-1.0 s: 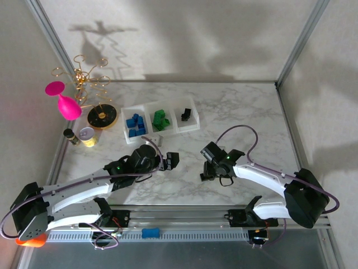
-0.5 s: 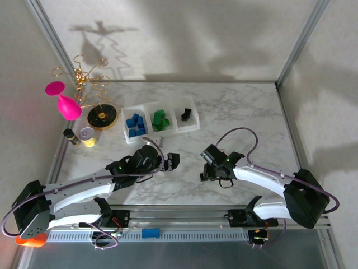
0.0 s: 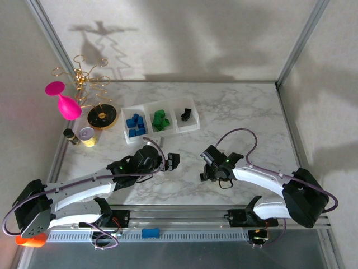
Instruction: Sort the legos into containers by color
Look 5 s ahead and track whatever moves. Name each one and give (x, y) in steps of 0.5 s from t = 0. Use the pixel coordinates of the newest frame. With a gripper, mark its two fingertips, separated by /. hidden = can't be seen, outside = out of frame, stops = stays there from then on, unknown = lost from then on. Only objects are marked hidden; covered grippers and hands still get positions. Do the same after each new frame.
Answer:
black lego brick: (211, 177) hidden hidden hidden hidden (177, 112) stops
robot's left gripper: (158, 152)/(177, 155) (158, 152)/(177, 154) (157, 149)/(175, 151) (147, 137)/(166, 136) (145, 134)/(163, 132) (150, 136)/(169, 136) (152, 148)/(170, 148) (149, 151)/(167, 149) (148, 151)/(166, 149) (147, 150)/(165, 148) (140, 138)/(159, 134)
robot's right gripper: (208, 174)/(218, 175) (211, 176)/(218, 177) (205, 157)/(209, 157) (186, 114)/(191, 114) (180, 107)/(188, 106) (185, 110)/(195, 109) (189, 155)/(201, 151) (193, 178)/(206, 173) (197, 178)/(204, 176) (192, 166)/(198, 165) (184, 124)/(190, 124)

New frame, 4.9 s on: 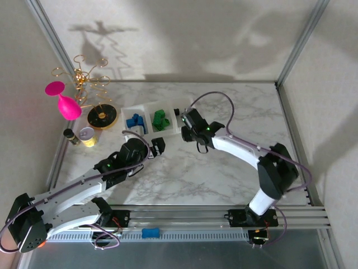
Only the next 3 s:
robot's left gripper: (142, 142)/(160, 139) (138, 134)/(156, 129) (138, 134)/(156, 128) (102, 133)/(121, 122) (88, 142)/(106, 132) (97, 132)/(116, 126) (97, 132)/(116, 126)
robot's right gripper: (186, 132)/(192, 132) (181, 112)/(187, 111) (179, 107)/(190, 106) (221, 103)/(242, 107) (250, 129)/(268, 136) (242, 129)/(261, 133) (241, 129)/(260, 132)

